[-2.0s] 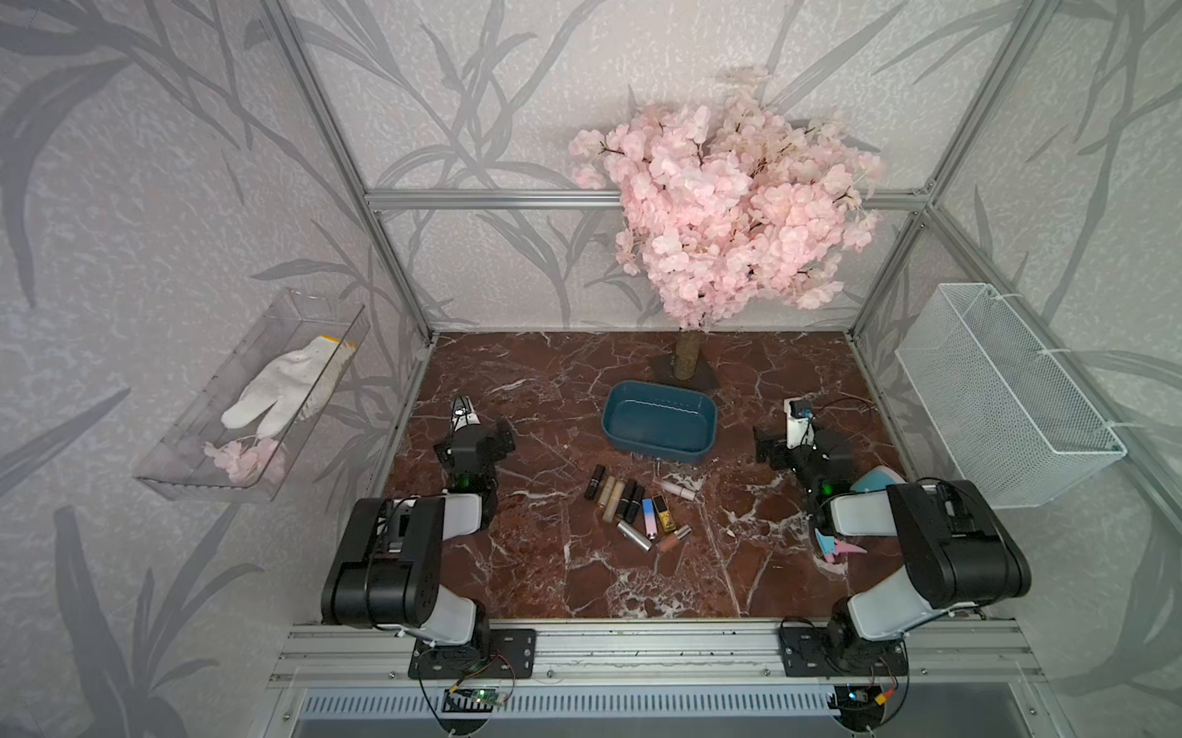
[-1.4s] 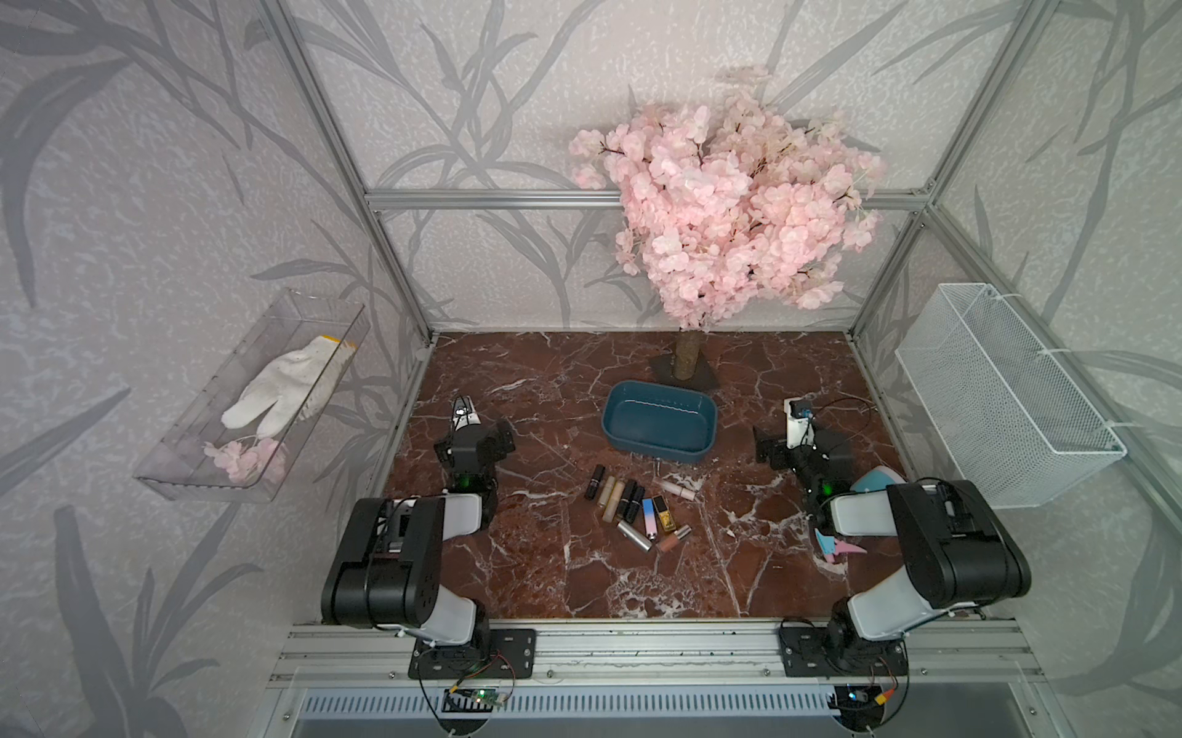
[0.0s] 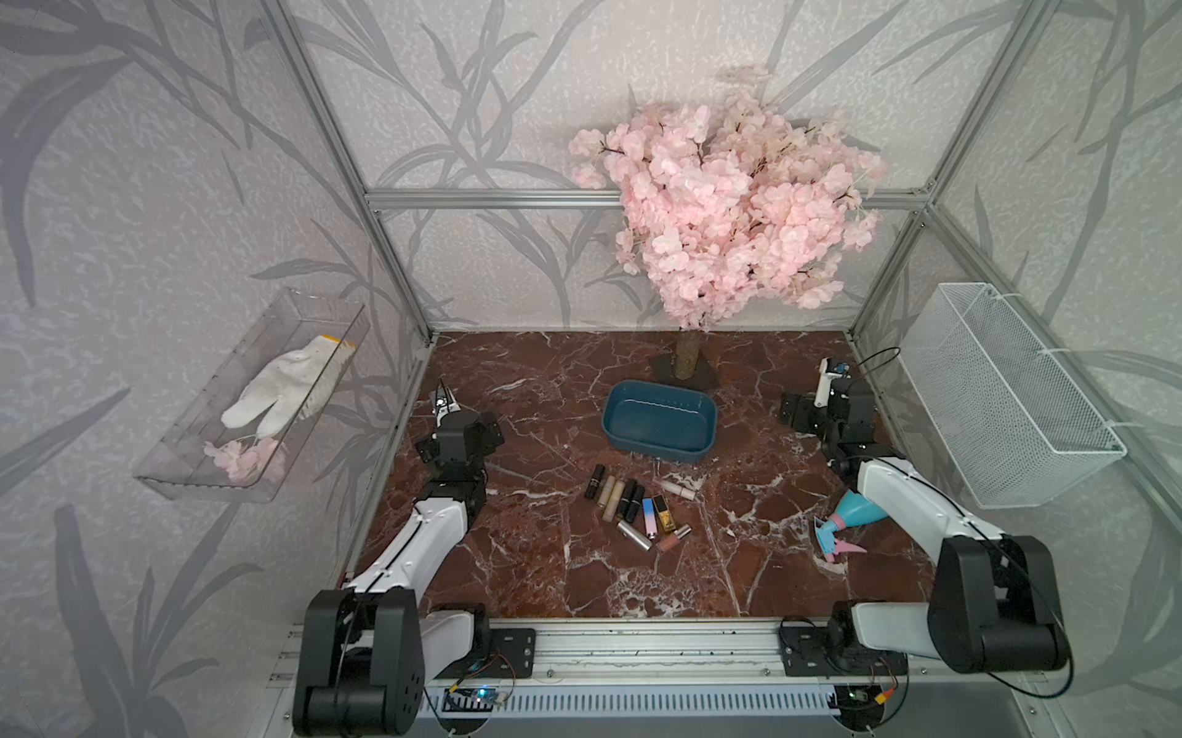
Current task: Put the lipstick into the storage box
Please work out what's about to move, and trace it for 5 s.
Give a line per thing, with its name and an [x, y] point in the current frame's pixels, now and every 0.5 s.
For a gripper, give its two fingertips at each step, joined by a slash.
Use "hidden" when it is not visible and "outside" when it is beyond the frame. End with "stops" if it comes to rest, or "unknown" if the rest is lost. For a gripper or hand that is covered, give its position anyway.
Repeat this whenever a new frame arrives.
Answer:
robot's left gripper: [435, 433]/[481, 415] [486, 445]/[531, 433] [516, 462]/[557, 451] [543, 482]/[583, 475] [555, 493]/[595, 487] [552, 494]/[592, 487] [547, 495]/[588, 488] stops
robot's right gripper: [784, 395]/[828, 402] [756, 417]/[795, 427] [722, 447]/[760, 450] [706, 483]/[745, 482] [690, 512]/[727, 502] [674, 521]/[708, 505] [674, 506]/[701, 492] [682, 504]/[705, 491] [677, 500]/[697, 488] [674, 500]/[692, 487] [665, 498]/[676, 487]

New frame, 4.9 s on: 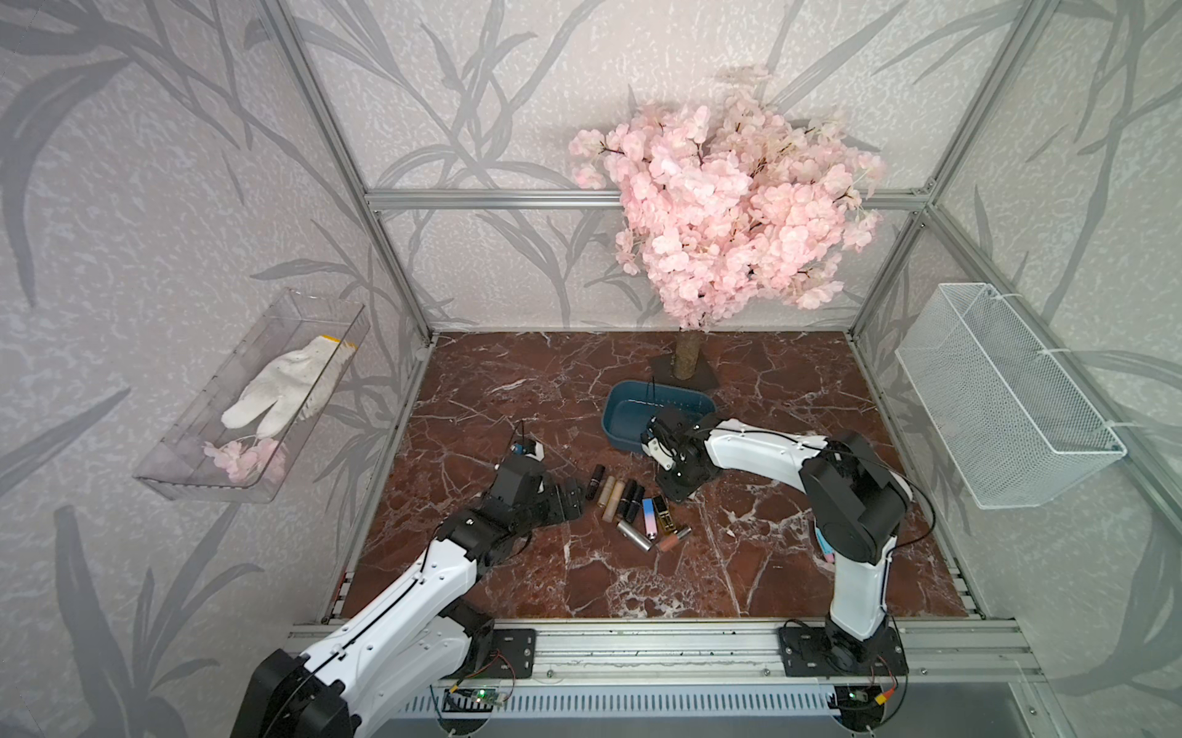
teal storage box: [659, 421] [659, 421] [659, 421] [659, 421] [659, 421] [659, 421] [663, 424] [687, 445] [708, 456] [710, 449] [712, 446]
pale pink lipstick: hidden [678, 491] [678, 485] [687, 458] [694, 430] [692, 421] [693, 435] [731, 459] [752, 463] [742, 455] [741, 453]
robot's left gripper: [542, 498]/[584, 489] [538, 499]/[580, 490] [536, 497]/[579, 488] [538, 488]/[581, 480] [545, 467]/[588, 464] [566, 425]/[610, 423] [580, 416]/[623, 416] [574, 431]/[616, 432] stops
robot's right gripper: [667, 498]/[681, 486] [667, 496]/[674, 490] [670, 484]/[676, 479] [675, 465]/[682, 461] [691, 403]/[699, 403] [685, 413]/[693, 414] [683, 426]/[690, 427] [719, 464]/[727, 464] [741, 453]/[749, 454] [732, 443]/[740, 443] [736, 446]/[744, 446]

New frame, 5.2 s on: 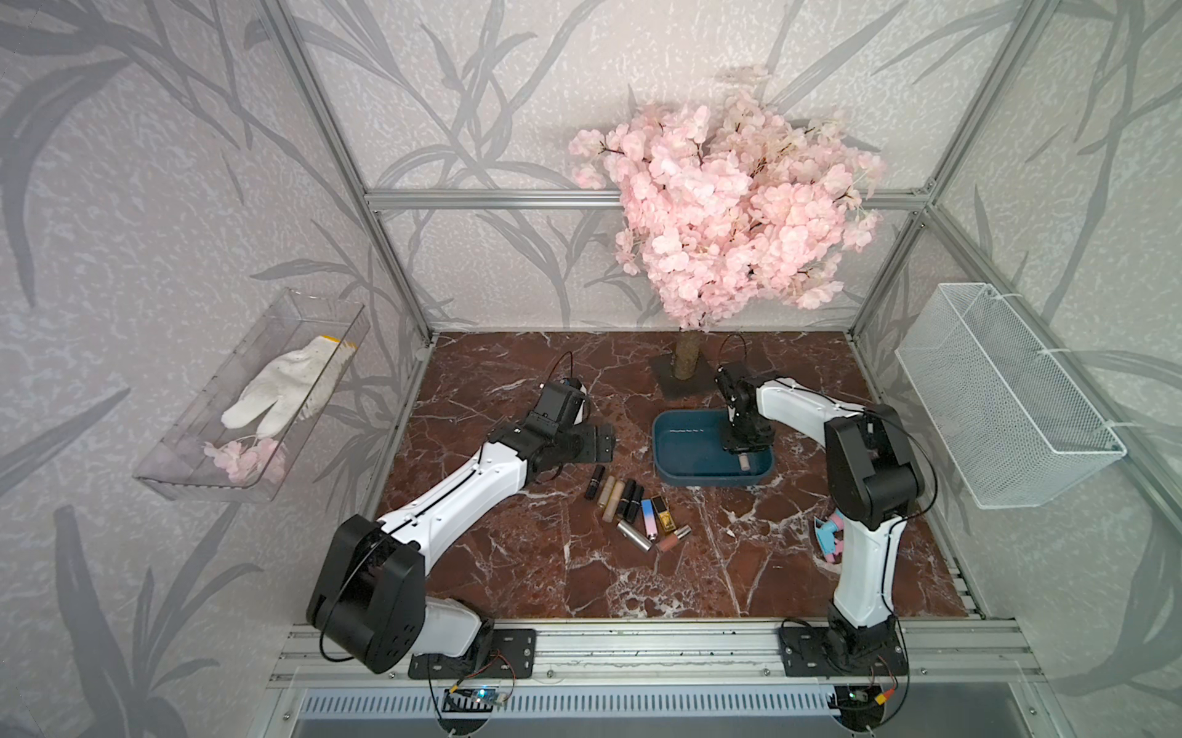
robot's left gripper: [572, 442]/[614, 442] [571, 443]/[614, 442] [569, 443]/[612, 443] [564, 445]/[607, 445] [554, 464]/[597, 466] [567, 483]/[606, 491] [562, 491]/[601, 499] [559, 492]/[599, 500] [557, 490]/[598, 500] stops
robot's right gripper: [736, 451]/[744, 451] [734, 451]/[746, 450] [731, 450]/[750, 448] [716, 415]/[740, 413] [672, 514]/[683, 490] [677, 561]/[667, 527] [681, 561]/[669, 530] [677, 558]/[667, 530] [684, 542]/[677, 514] [688, 550]/[681, 524] [677, 544]/[674, 534]

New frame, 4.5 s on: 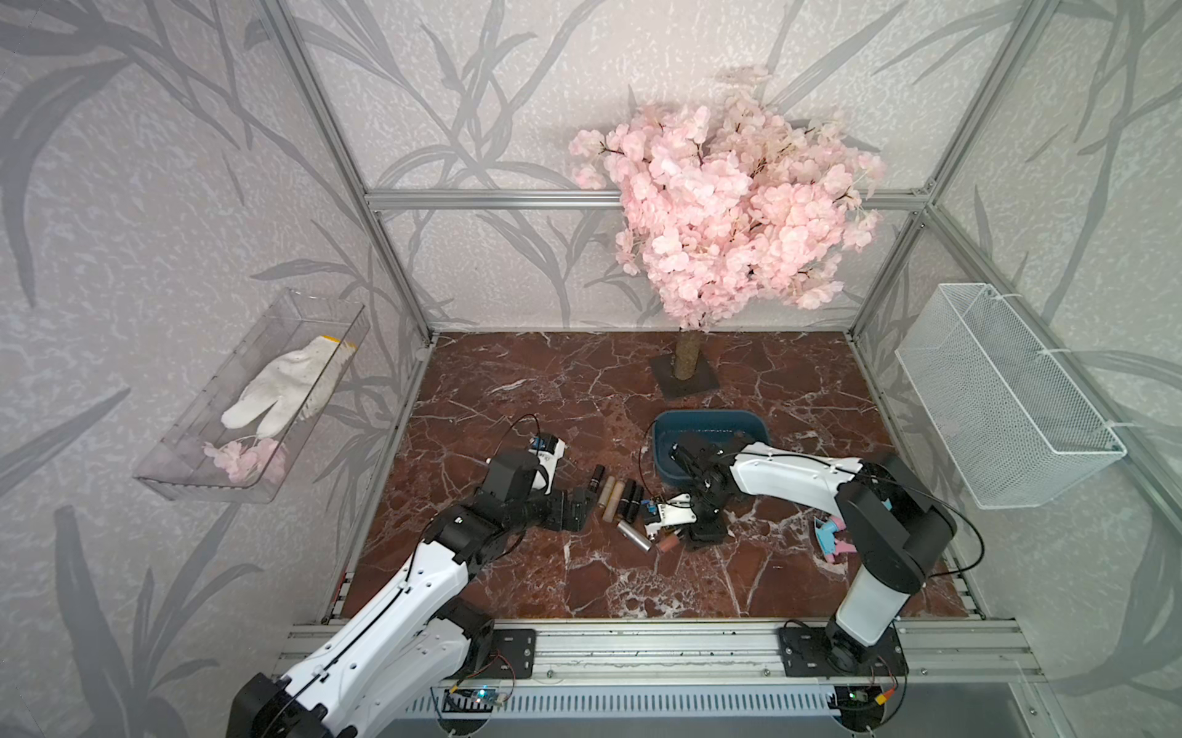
coral lip gloss tube: [674, 537] [676, 528] [677, 518] [684, 457] [714, 447] hidden hidden hidden [728, 446] stops
robot's left gripper: [554, 489]/[595, 498] [551, 487]/[592, 497] [550, 485]/[592, 495] [572, 466]/[612, 476] [611, 465]/[647, 487] [637, 468]/[667, 504] [667, 453]/[690, 494] [667, 454]/[690, 495] [665, 452]/[688, 493] [643, 448]/[673, 487] [599, 465]/[635, 500]
robot's right gripper: [688, 550]/[681, 524] [677, 544]/[674, 534] [683, 540]/[681, 529] [677, 456]/[683, 448] [708, 435]/[718, 432] [724, 452]/[734, 450] [724, 455]/[733, 454] [721, 453]/[736, 451] [719, 449]/[738, 445] [716, 425]/[737, 421] [668, 482]/[685, 470]

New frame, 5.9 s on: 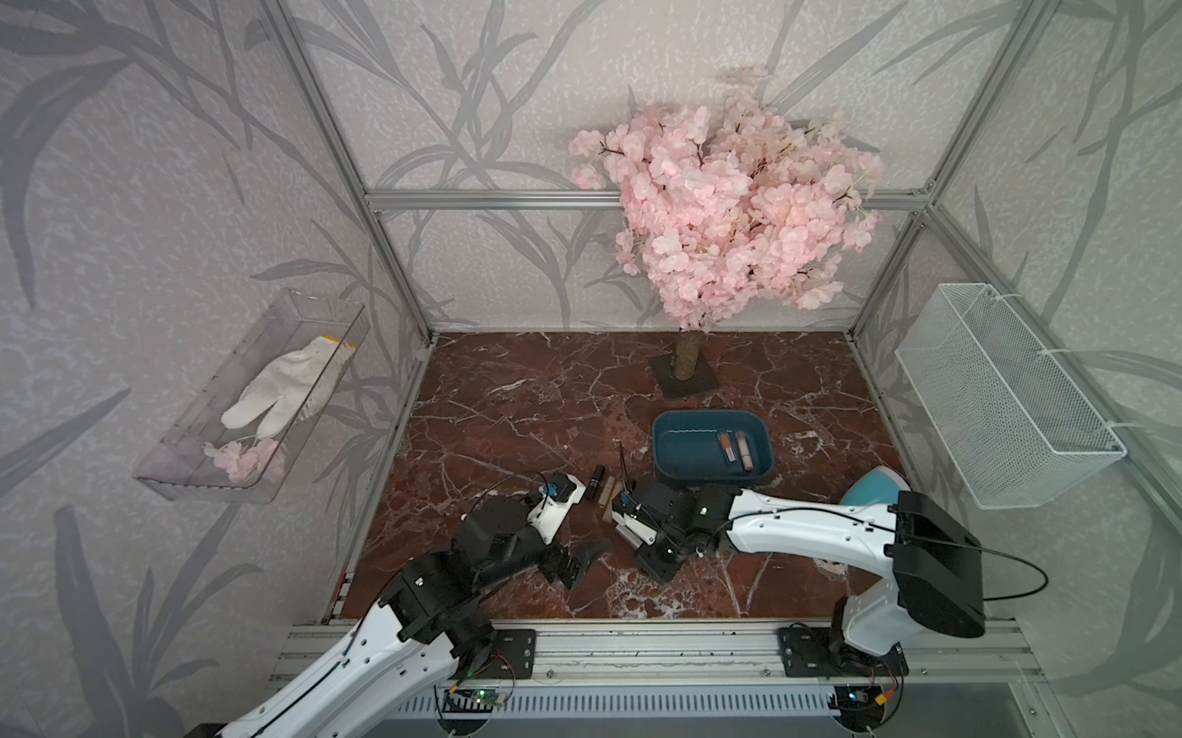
robot's left gripper: [576, 506]/[609, 544] [574, 506]/[607, 544] [572, 505]/[606, 542] [570, 503]/[605, 541] [569, 502]/[604, 540] [562, 497]/[599, 535] [590, 471]/[624, 514] [623, 448]/[654, 492] [645, 436]/[675, 477] [652, 443]/[681, 484] [658, 450]/[685, 491]
robot's right gripper: [641, 571]/[654, 554] [645, 572]/[659, 557] [637, 566]/[651, 551] [631, 554]/[645, 538] [630, 547]/[637, 538] [627, 535]/[635, 527] [650, 475]/[659, 470] [678, 447]/[688, 444] [699, 438]/[709, 436] [702, 449]/[711, 447] [707, 452]/[717, 450]

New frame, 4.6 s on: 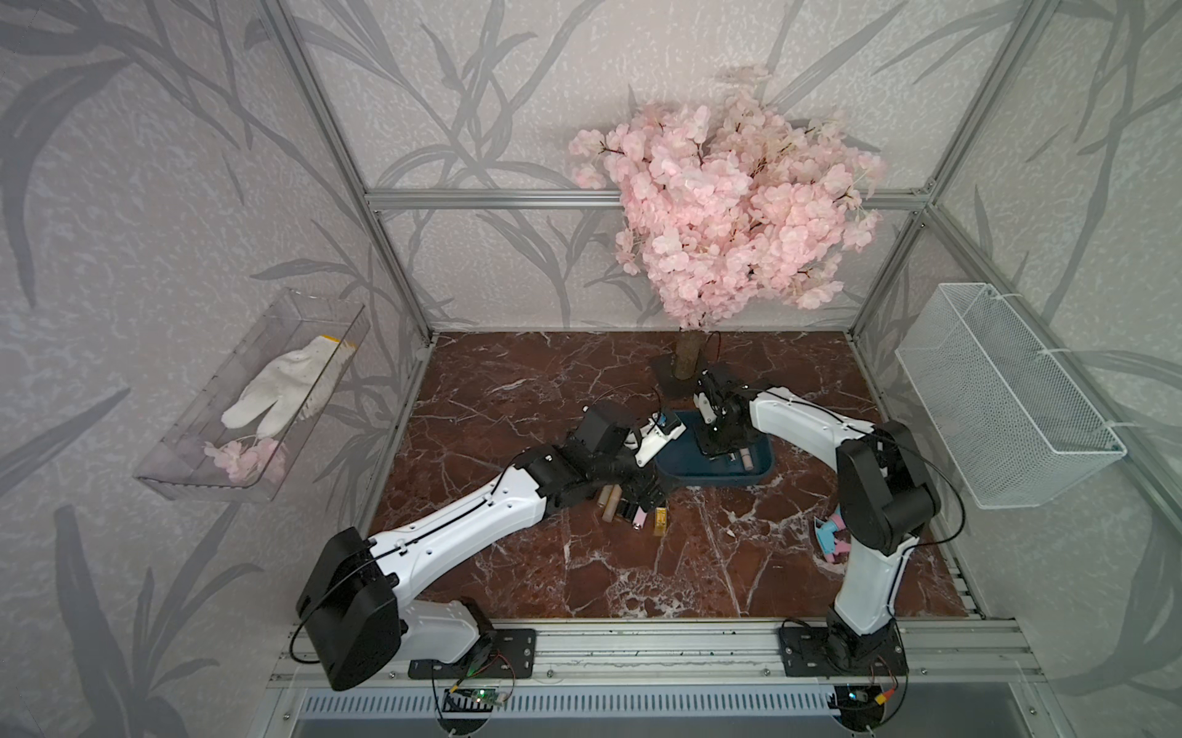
robot's left gripper: [654, 443]/[682, 484] [658, 450]/[685, 491] [660, 452]/[686, 493] [661, 457]/[687, 498] [654, 456]/[683, 495] [643, 456]/[677, 490] [624, 454]/[661, 486] [588, 468]/[629, 497] [577, 475]/[618, 502] stops
robot's right gripper: [702, 451]/[712, 449] [709, 452]/[718, 450] [718, 453]/[729, 451] [717, 455]/[733, 453] [719, 446]/[737, 444] [724, 432]/[743, 430] [708, 448]/[727, 446] [672, 485]/[691, 478] [659, 516]/[678, 508] [656, 527]/[677, 519] [649, 526]/[671, 518]

